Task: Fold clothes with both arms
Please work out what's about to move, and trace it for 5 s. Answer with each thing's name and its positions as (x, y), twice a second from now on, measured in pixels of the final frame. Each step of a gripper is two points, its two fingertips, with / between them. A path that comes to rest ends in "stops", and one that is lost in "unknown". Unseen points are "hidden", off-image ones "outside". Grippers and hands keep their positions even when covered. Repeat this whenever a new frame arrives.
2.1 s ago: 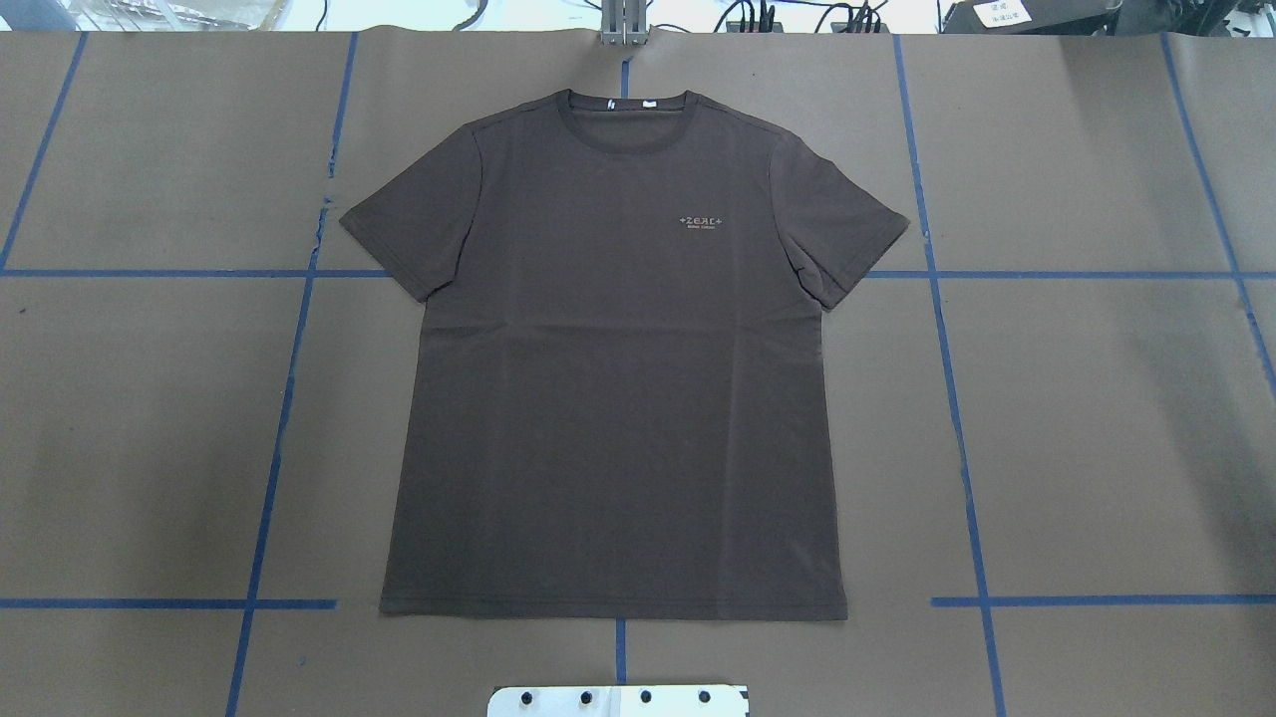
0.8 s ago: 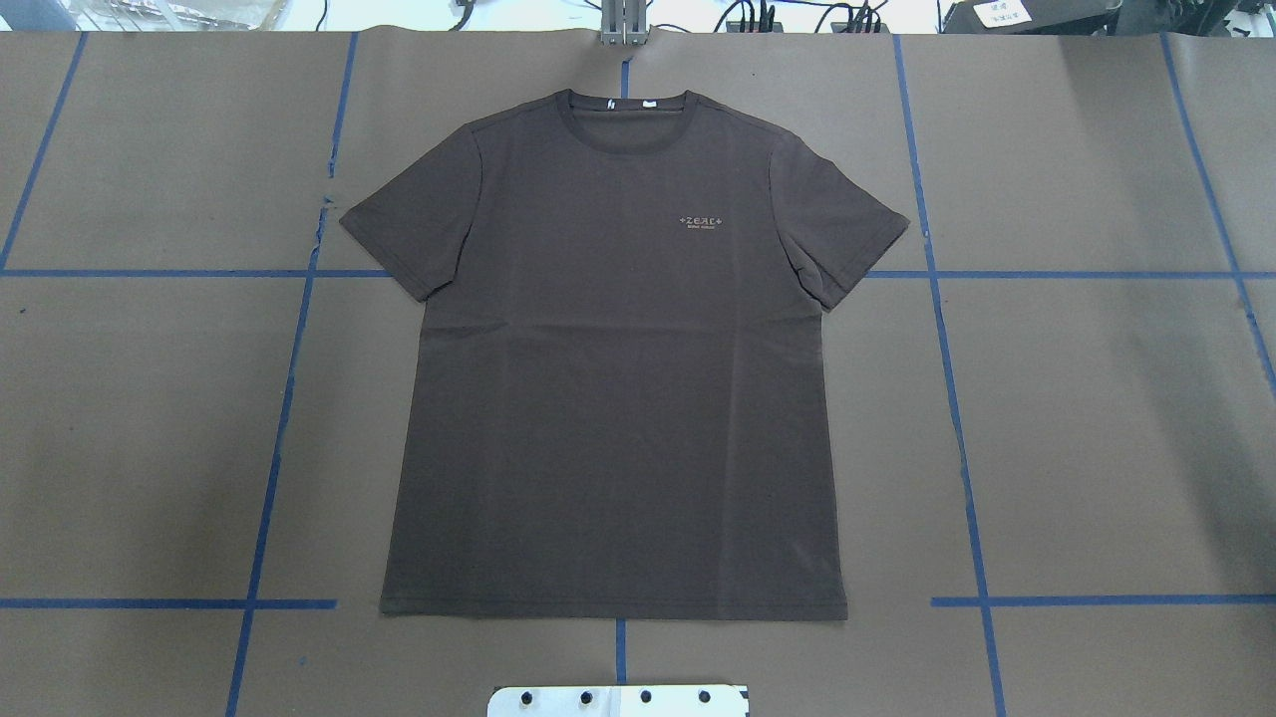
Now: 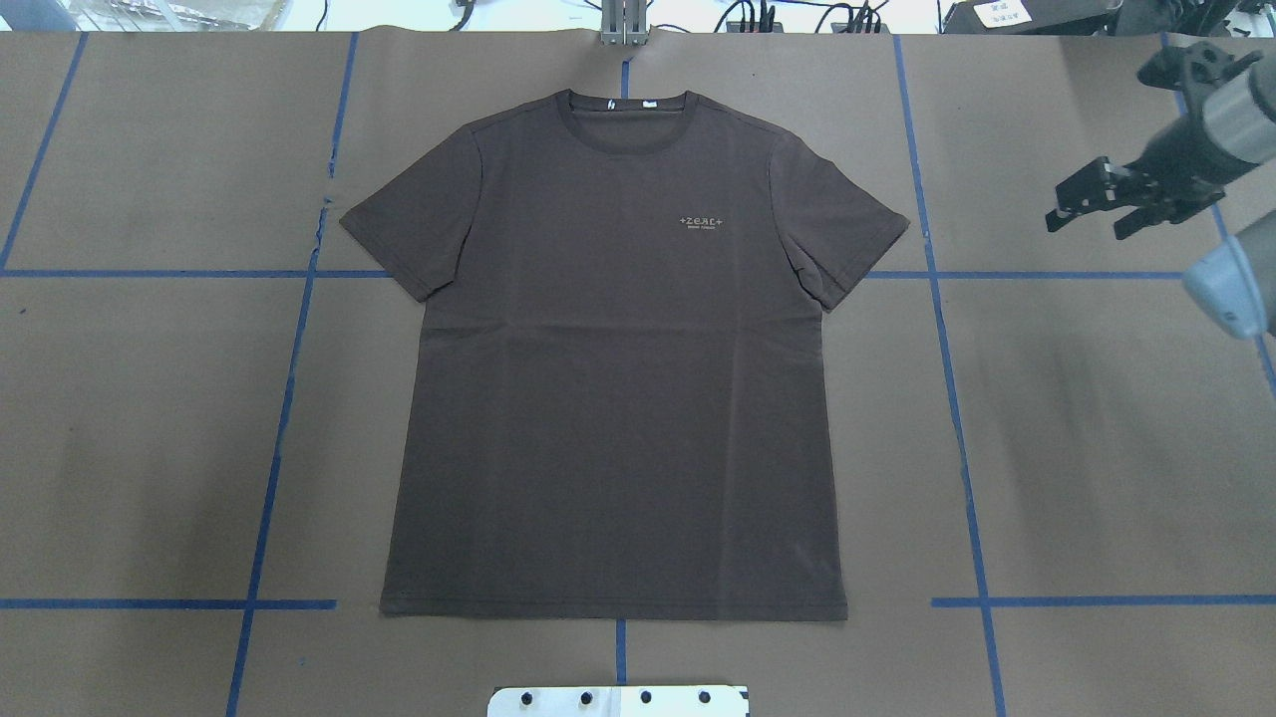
robot's left gripper: outside outside outside outside outside outside outside outside (138, 197)/(200, 197) (288, 219)/(351, 214) (328, 222)/(382, 219)
robot's right gripper: (1048, 224)/(1114, 231) (927, 186)/(986, 197) (867, 210)/(925, 222) (875, 219)/(908, 227) (854, 206)/(856, 207) (762, 199)/(764, 200) (742, 202)/(745, 203) (727, 189)/(781, 205) (810, 238)/(877, 259) (861, 272)/(929, 293) (870, 277)/(939, 298)

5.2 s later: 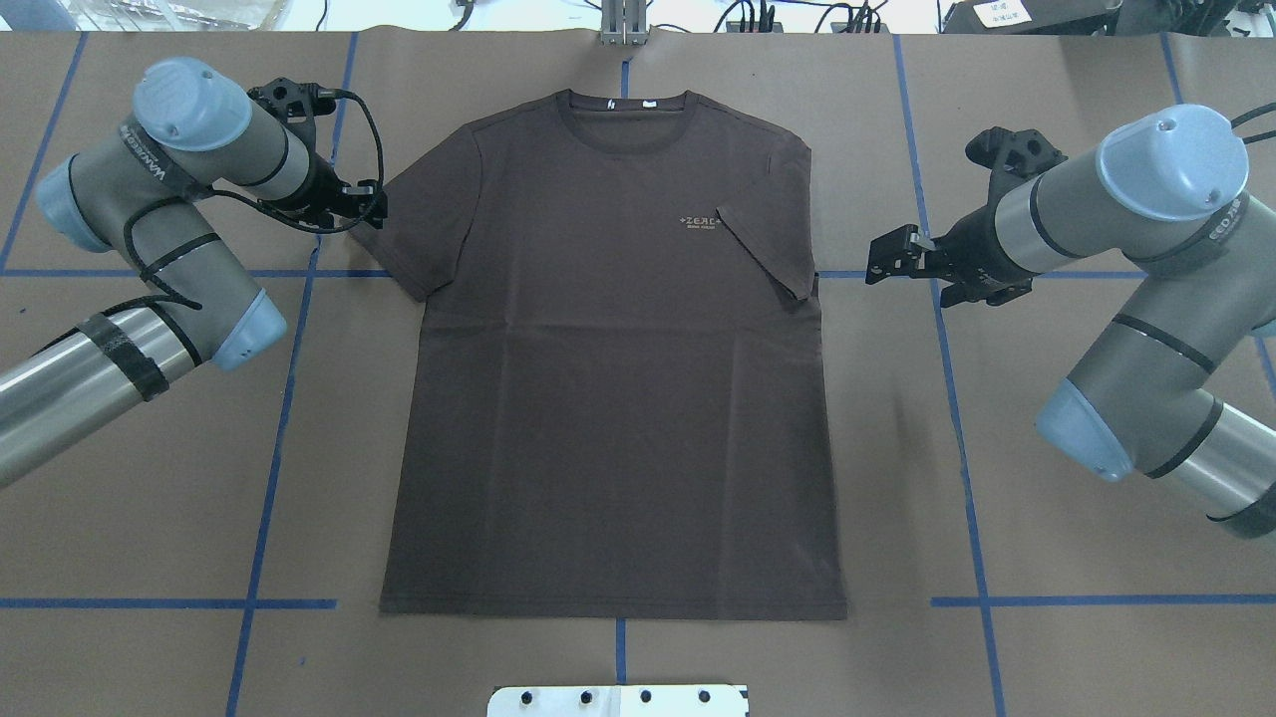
robot's left gripper: (332, 226)/(381, 223) (335, 232)/(375, 231) (333, 229)/(372, 227) (333, 223)/(368, 222) (338, 222)/(367, 221) (350, 221)/(360, 221) (386, 198)/(388, 198) (456, 172)/(457, 172) (484, 191)/(485, 191) (490, 209)/(493, 209) (486, 235)/(538, 217)
robot's right gripper: (871, 278)/(939, 299) (871, 279)/(939, 299) (874, 280)/(943, 301) (878, 281)/(946, 302) (885, 285)/(953, 306) (886, 286)/(954, 306) (886, 286)/(954, 307) (884, 285)/(952, 306) (880, 285)/(948, 306) (877, 286)/(945, 307) (836, 308)/(904, 331)

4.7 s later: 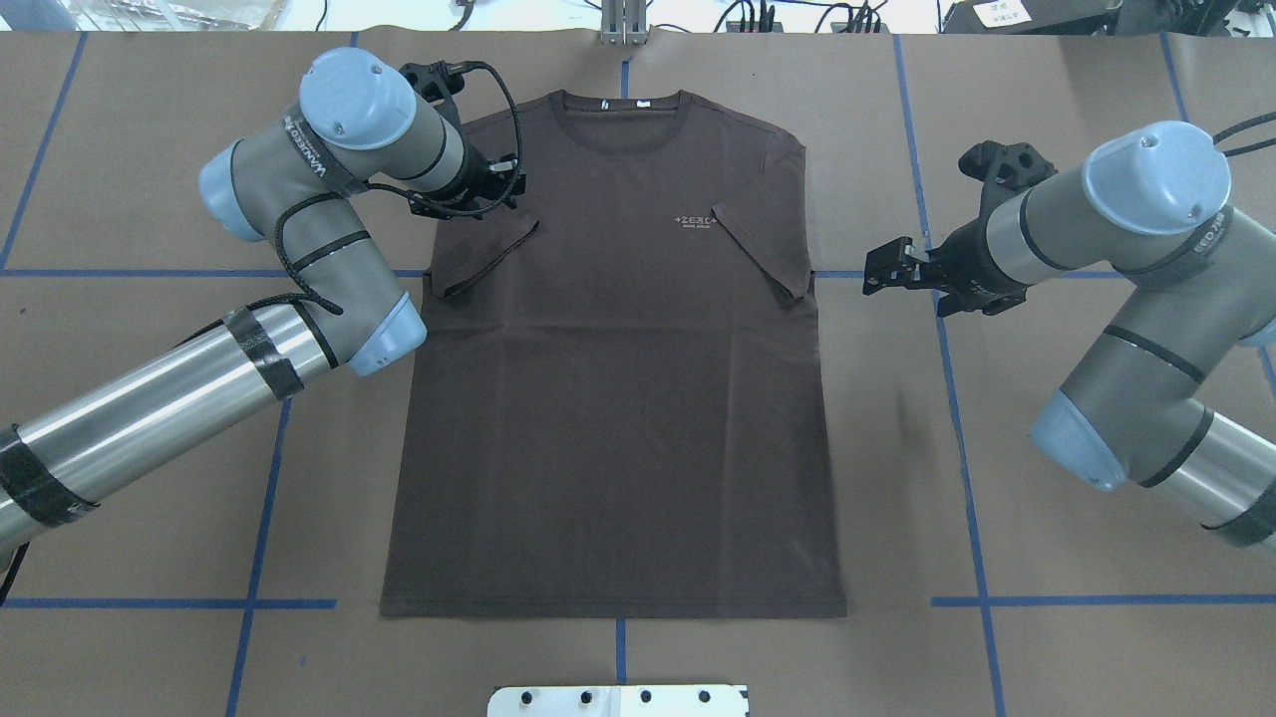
robot's left gripper: (486, 214)/(511, 206) (485, 270)/(548, 248) (464, 322)/(525, 303) (444, 329)/(507, 309) (444, 329)/(508, 308) (445, 329)/(509, 308) (445, 329)/(509, 308) (429, 381)/(495, 355) (397, 537)/(468, 509) (371, 615)/(442, 586) (360, 630)/(427, 602)
robot's right gripper: (867, 290)/(935, 310) (797, 361)/(866, 390) (767, 517)/(842, 551) (800, 568)/(870, 608) (795, 578)/(855, 620) (808, 586)/(859, 623) (834, 602)/(836, 603) stops

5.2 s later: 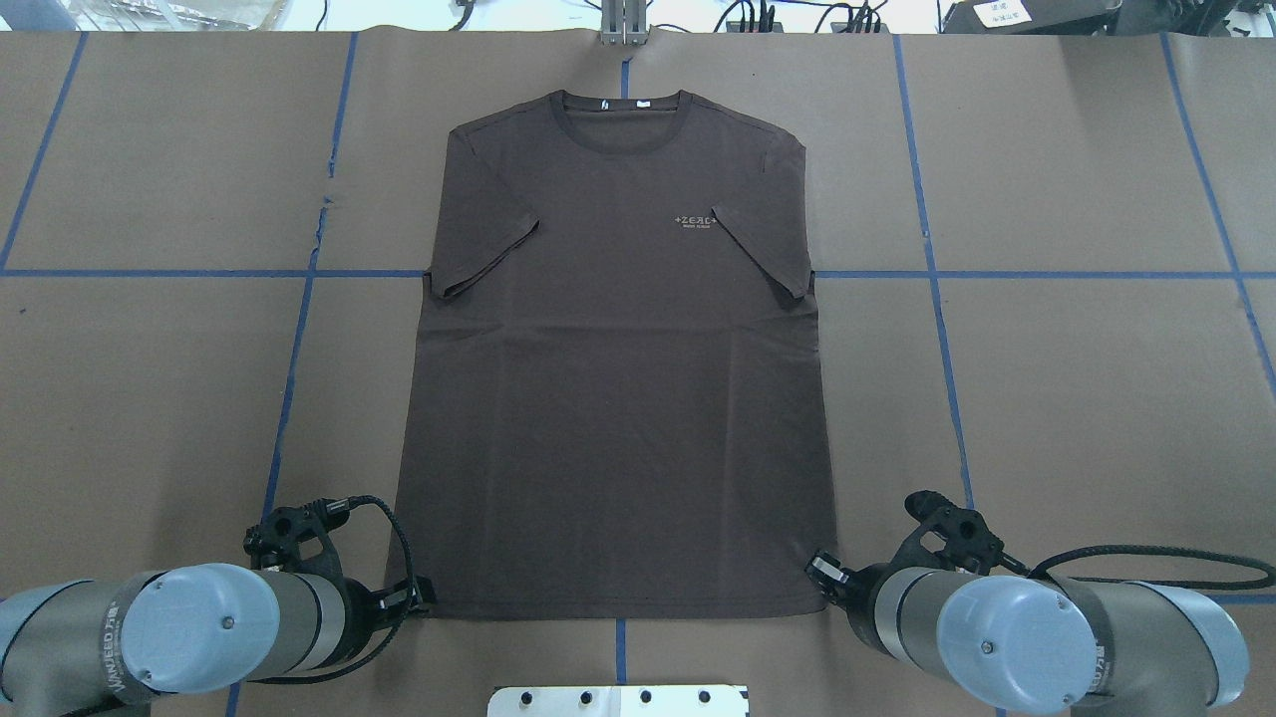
dark brown T-shirt: (618, 366) (618, 366) (618, 366) (618, 366) (624, 374) (630, 414) (631, 384) (630, 322) (626, 293) (626, 285) (626, 283)
robot's left gripper: (362, 631)/(425, 604) (369, 632)/(424, 609) (381, 626)/(413, 613) (403, 618)/(403, 618) (405, 623)/(405, 623) (395, 682)/(396, 682) (425, 577)/(425, 577) (432, 337)/(432, 337) (415, 224)/(416, 224) (437, 193)/(437, 193) (439, 187)/(440, 187)
robot's right gripper: (832, 591)/(834, 592) (835, 589)/(837, 590) (838, 588)/(840, 589) (839, 588)/(840, 589) (847, 599)/(848, 600) (884, 644)/(886, 645) (875, 527)/(877, 528) (831, 338)/(833, 339) (835, 225)/(837, 226) (817, 188)/(819, 189) (808, 183)/(810, 184)

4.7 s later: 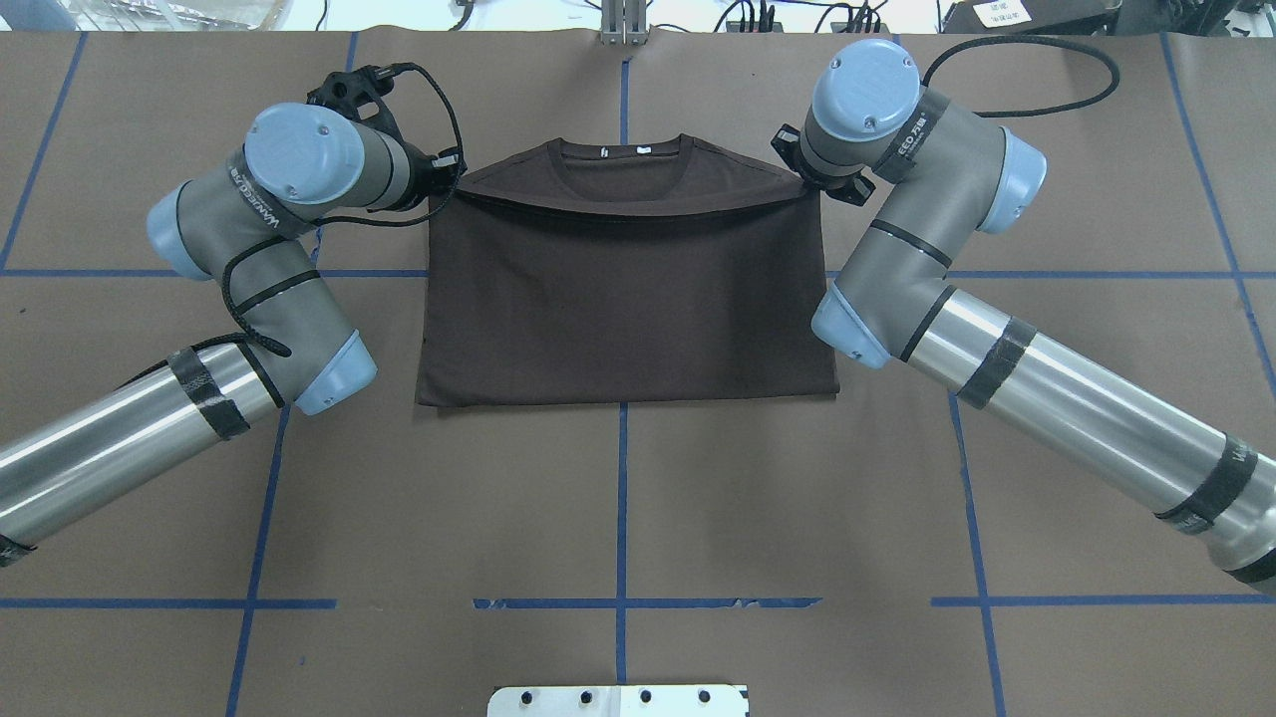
dark brown T-shirt: (626, 283) (626, 283) (626, 283) (626, 283) (626, 283) (626, 283) (672, 346) (722, 434) (738, 501) (738, 510) (738, 514)
robot's left gripper: (440, 188)/(440, 188) (440, 186)/(449, 181) (446, 194)/(473, 178) (442, 202)/(469, 185) (442, 202)/(468, 186) (441, 202)/(468, 186) (445, 202)/(471, 186) (471, 222)/(505, 202) (472, 286)/(522, 251) (468, 405)/(522, 361) (469, 490)/(521, 456)
robot's right gripper: (813, 185)/(814, 186) (796, 175)/(812, 186) (806, 247)/(843, 275) (815, 346)/(853, 379) (816, 365)/(851, 396) (829, 381)/(833, 385) (843, 423)/(844, 424) (882, 646)/(884, 647) outside (861, 685)/outside (858, 604)/(942, 659)

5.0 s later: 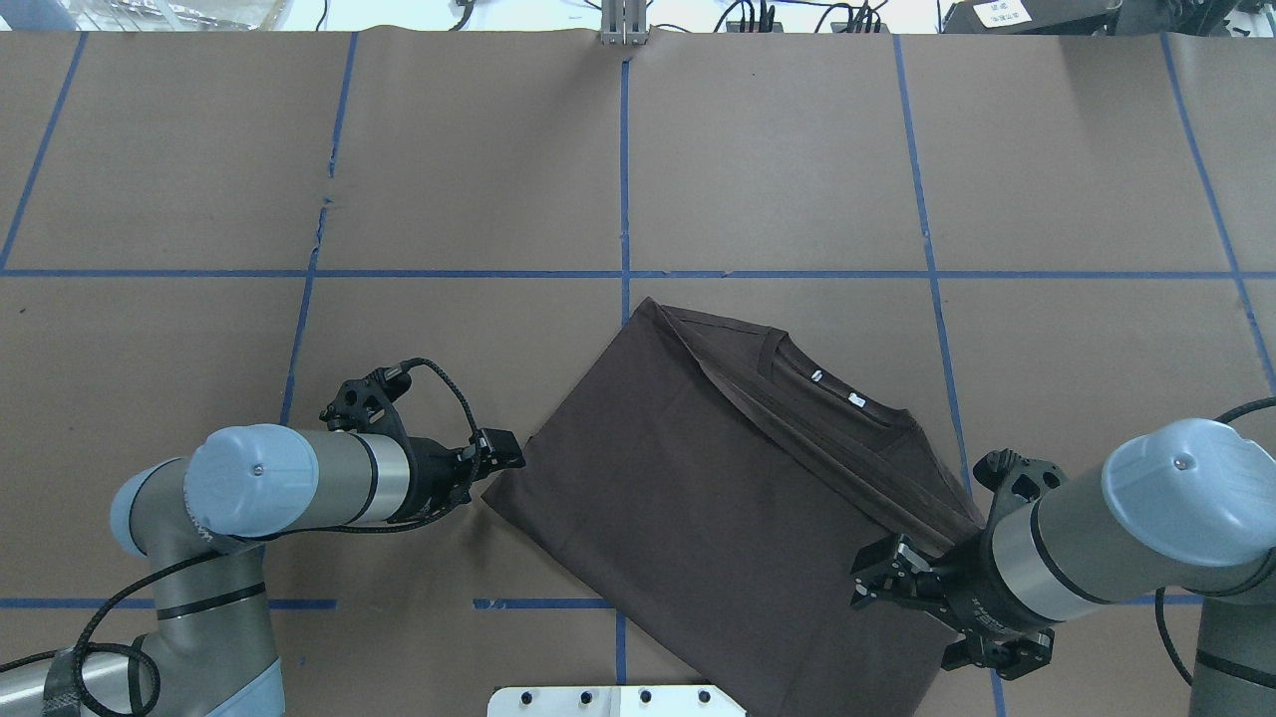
dark brown T-shirt: (738, 514) (737, 514) (734, 509) (699, 445) (670, 390) (650, 352) (644, 342) stops
robot's left gripper: (470, 491)/(521, 458) (494, 489)/(512, 478) (495, 472)/(497, 470) (511, 330)/(513, 328) (528, 183)/(530, 182) (539, 148)/(541, 147) (491, 166)/(522, 150) (470, 184)/(508, 163) (473, 188)/(511, 165) stops
robot's right gripper: (858, 603)/(942, 658) (859, 595)/(942, 650) (856, 590)/(937, 645) (806, 562)/(885, 616) (791, 517)/(865, 572) (762, 471)/(831, 523) (736, 453)/(808, 492) (716, 473)/(793, 485) (715, 491)/(791, 495) (775, 484)/(852, 483) (772, 484)/(851, 495)

